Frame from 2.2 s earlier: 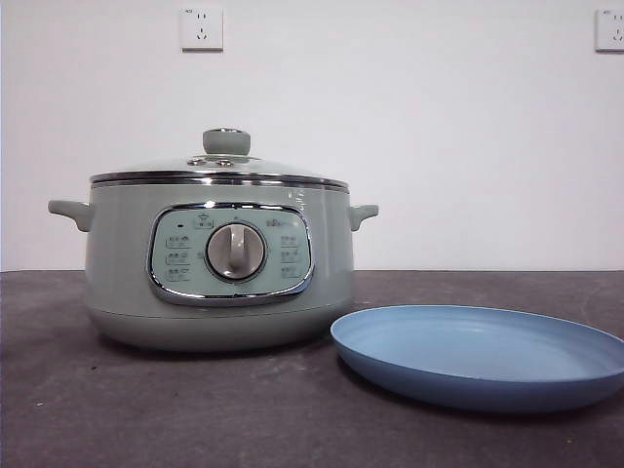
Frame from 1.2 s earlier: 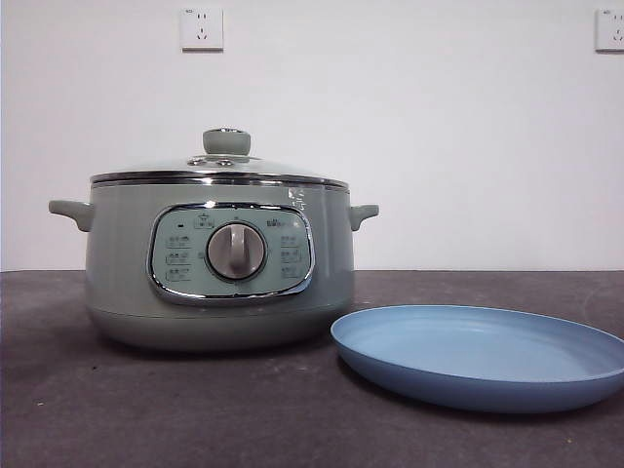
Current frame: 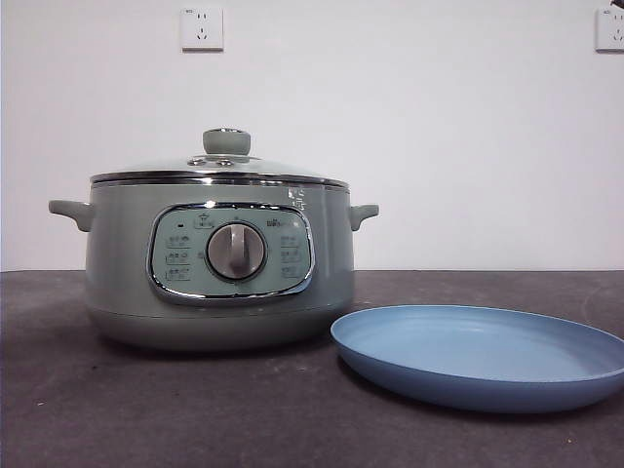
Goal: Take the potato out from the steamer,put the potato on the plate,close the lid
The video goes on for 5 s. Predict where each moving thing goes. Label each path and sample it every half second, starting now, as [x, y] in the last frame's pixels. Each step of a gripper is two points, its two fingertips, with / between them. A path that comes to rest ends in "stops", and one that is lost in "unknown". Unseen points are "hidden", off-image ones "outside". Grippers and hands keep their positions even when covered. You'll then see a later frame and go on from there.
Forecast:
glass steamer lid: [220, 166] [220, 166] [220, 166] [220, 166] [220, 166] [221, 166] [206, 133] [158, 47] [73, 0] hidden hidden
left gripper: outside outside [150, 56]/[199, 31] [195, 124]/[253, 104] [203, 153]/[263, 141] [207, 154]/[257, 146] [195, 116]/[234, 112] [156, 28]/[199, 21] outside outside outside
right gripper: [608, 0]/[612, 4] [608, 0]/[612, 4] [608, 0]/[612, 4] [608, 0]/[612, 4] [608, 0]/[612, 4] [608, 0]/[612, 4] [587, 0]/[596, 4] [506, 0]/[534, 11] [303, 7]/[373, 71] [197, 92]/[284, 145] [185, 194]/[274, 219]

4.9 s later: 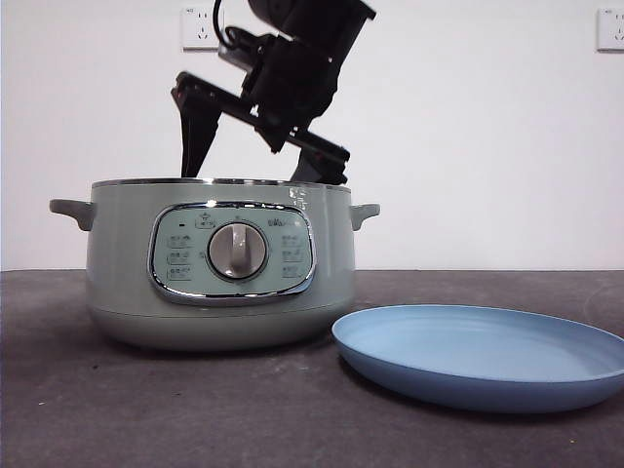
glass steamer lid: hidden hidden hidden hidden hidden hidden hidden hidden [59, 0] [95, 2] [154, 49]
orange-brown potato: hidden hidden hidden hidden hidden [348, 41] [414, 119] [449, 245] [488, 326] [495, 331] [497, 330]
right gripper: [185, 191]/[274, 216] [182, 215]/[277, 234] [199, 234]/[261, 248] [208, 236]/[257, 248] [237, 162]/[293, 170] [306, 39]/[371, 39] [372, 113]/[443, 104] [403, 235]/[476, 225] [439, 313]/[513, 304] [442, 318]/[523, 311] [431, 265]/[527, 278]

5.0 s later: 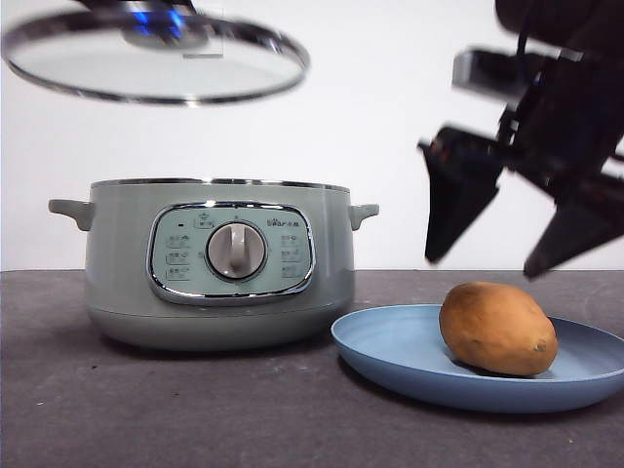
glass steamer lid: [156, 51] [204, 123] [219, 162] stops
left gripper: [141, 21]/[191, 16] [192, 100]/[233, 96] [210, 148]/[248, 145] [209, 153]/[257, 146] [146, 78]/[198, 71] [87, 3]/[132, 0] outside outside outside outside outside
right gripper: [431, 262]/[527, 277] [463, 119]/[559, 149] [505, 28]/[601, 68] [509, 32]/[607, 73] [506, 27]/[599, 90] [521, 35]/[582, 96] [554, 64]/[570, 82] [558, 69]/[567, 78] stops

